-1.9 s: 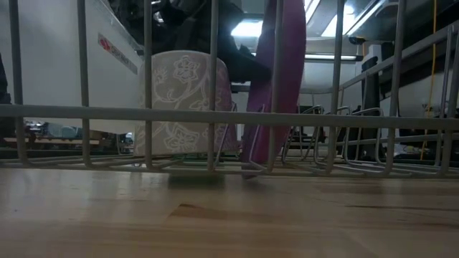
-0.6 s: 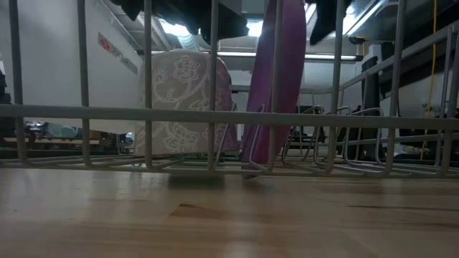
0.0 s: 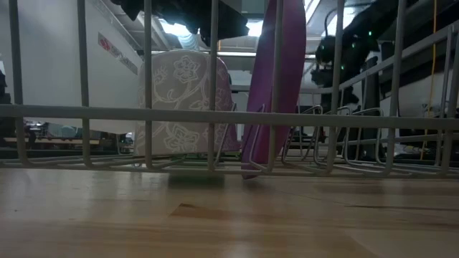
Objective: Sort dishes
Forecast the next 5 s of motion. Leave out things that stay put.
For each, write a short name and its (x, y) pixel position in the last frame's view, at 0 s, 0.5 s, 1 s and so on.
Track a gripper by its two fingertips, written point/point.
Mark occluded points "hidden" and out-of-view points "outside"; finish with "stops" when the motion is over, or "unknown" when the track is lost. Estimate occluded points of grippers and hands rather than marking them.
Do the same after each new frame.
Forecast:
beige plate: hidden hidden hidden hidden hidden hidden hidden hidden (294, 119) (295, 83) (297, 46)
right gripper: (323, 111)/(355, 100) (321, 141)/(351, 135) (322, 143)/(350, 142) (323, 143)/(350, 143) (319, 141)/(342, 143) (310, 136)/(324, 143) (304, 134)/(314, 143) (301, 130)/(309, 140) (295, 112)/(302, 125) (292, 73)/(299, 87) (296, 37)/(302, 53)

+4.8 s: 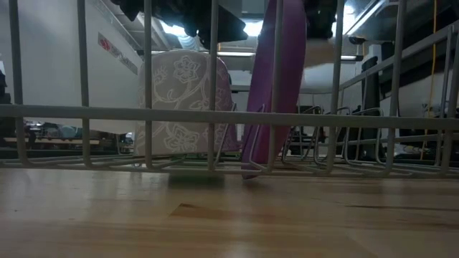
beige plate: (299, 53) (293, 35) (288, 18) (283, 3) (284, 2) (285, 1) (284, 0) (276, 1) (267, 5) (265, 9) (264, 9)
right gripper: (296, 42)/(301, 57) (296, 31)/(302, 47) (297, 20)/(304, 37) (298, 10)/(305, 28) (299, 8)/(306, 25) (299, 7)/(307, 23) (300, 5)/(307, 21) (295, 6)/(302, 22) (286, 10)/(295, 27) stops

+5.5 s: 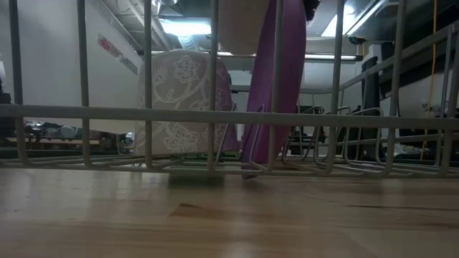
beige plate: (262, 9) hidden hidden (301, 1) (301, 3) (323, 21) (326, 35) (323, 56) (322, 68) (325, 76) (330, 80)
left gripper: outside outside outside outside outside outside outside outside (308, 4)/(207, 39) (292, 2)/(208, 36) (265, 0)/(212, 31)
right gripper: (285, 11)/(296, 27) (292, 22)/(307, 42) (300, 47)/(316, 70) (300, 78)/(319, 101) (304, 94)/(323, 112) (308, 100)/(326, 119) (308, 100)/(326, 120) outside outside outside outside

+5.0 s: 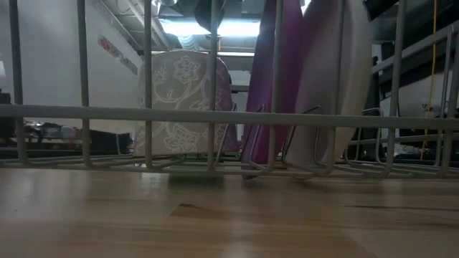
beige plate: (330, 80) (331, 80) (331, 80) (331, 80) (331, 80) (331, 80) (331, 80) (333, 78) (337, 74) (339, 72) (339, 72)
left gripper: (265, 0)/(212, 31) outside outside outside outside (208, 36)/(199, 43) stops

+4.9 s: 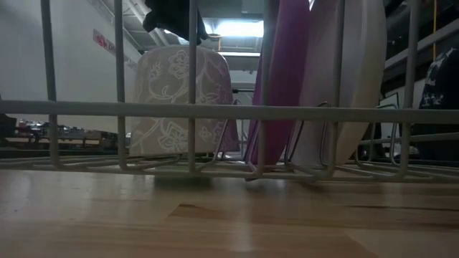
ribbed glass plate: hidden hidden (269, 123) (268, 96) (267, 72) (266, 53) (265, 33) (267, 28) (262, 23) (258, 34) (258, 40)
left gripper: (207, 38)/(198, 44) (207, 38)/(198, 44) (208, 37)/(199, 44) outside outside outside (235, 29)/(229, 39) (241, 18)/(241, 41) (241, 6)/(246, 33) (235, 12)/(243, 41) (236, 11)/(245, 38)

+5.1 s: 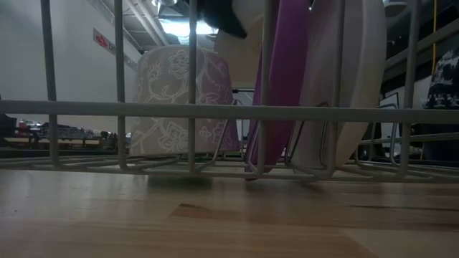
beige plate: (339, 72) (339, 72) (339, 72) (339, 72) (339, 72) (339, 72) (338, 72) (329, 72) (322, 72) (329, 72) (339, 72)
ribbed glass plate: (258, 40) (281, 7) hidden hidden hidden (373, 0) (367, 20) (349, 48) (344, 70) (360, 72) (380, 69)

